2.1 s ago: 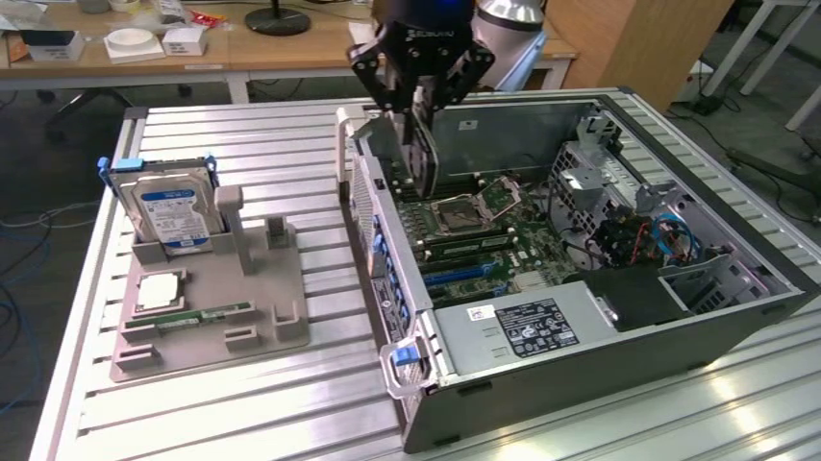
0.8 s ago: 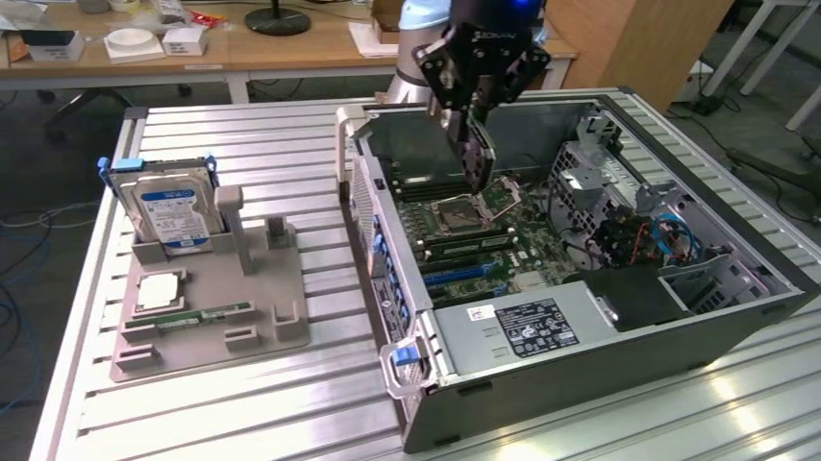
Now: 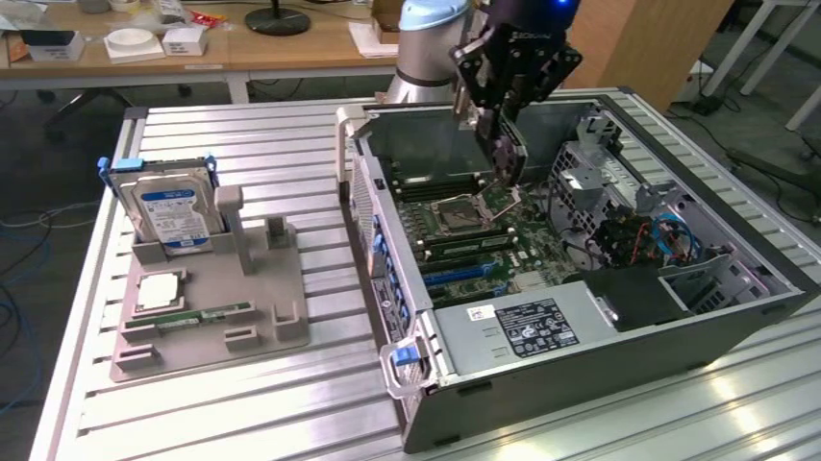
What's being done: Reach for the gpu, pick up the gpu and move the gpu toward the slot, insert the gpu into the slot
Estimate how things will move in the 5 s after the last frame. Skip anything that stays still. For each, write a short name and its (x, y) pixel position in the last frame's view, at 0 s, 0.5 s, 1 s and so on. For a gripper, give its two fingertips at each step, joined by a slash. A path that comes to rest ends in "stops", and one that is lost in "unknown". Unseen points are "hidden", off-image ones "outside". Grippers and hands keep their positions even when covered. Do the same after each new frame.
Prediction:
graphics card: (496, 127) (505, 125) (514, 124) (523, 123) (523, 123) (523, 123) (523, 123) (522, 123) stops
gripper: (499, 136)/(486, 137) (516, 133)/(503, 135) (528, 131)/(515, 132) stops

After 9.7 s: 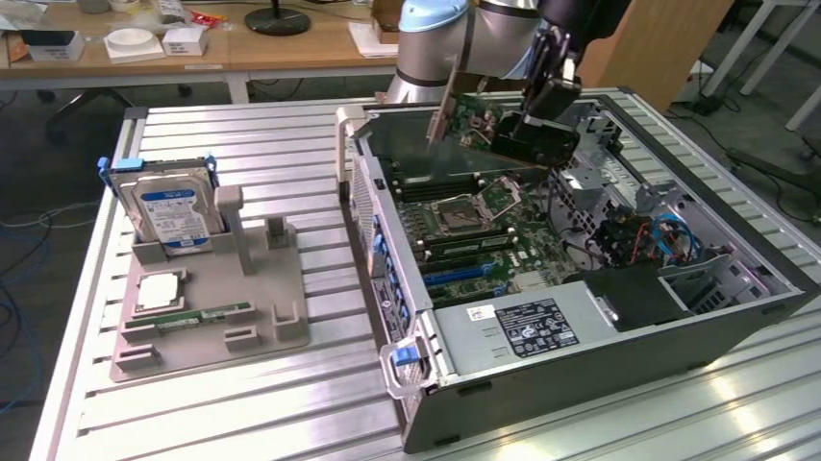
graphics card: (504, 127) (512, 129) (516, 133) (515, 139) (512, 146) (509, 153) (507, 160) (504, 166) (500, 174) (492, 186) (481, 202)
gripper: (518, 134)/(519, 142) (524, 134)/(526, 143) (529, 135)/(531, 144) (527, 140)/(530, 149) (524, 145)/(529, 153) (521, 151)/(527, 159) (519, 157)/(525, 166) (517, 164)/(523, 173) (515, 169)/(521, 178) (500, 184)/(506, 193) (493, 199)/(498, 209)

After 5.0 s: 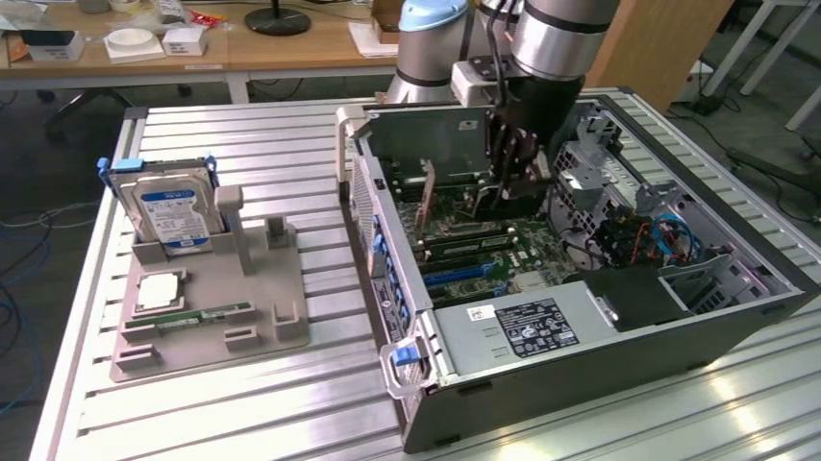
graphics card: (481, 202) (480, 208) (478, 214) (476, 219) (474, 222) (472, 225) (469, 229) (468, 233) (466, 236) (464, 239) (462, 242)
gripper: (493, 199)/(498, 209) (492, 206)/(497, 216) (488, 211)/(493, 220) (486, 215)/(492, 224) (480, 218)/(486, 228) (481, 222)/(486, 231) (479, 225)/(484, 235) (479, 229)/(484, 239) (478, 233)/(483, 243) (475, 236)/(481, 246) (472, 239)/(477, 249)

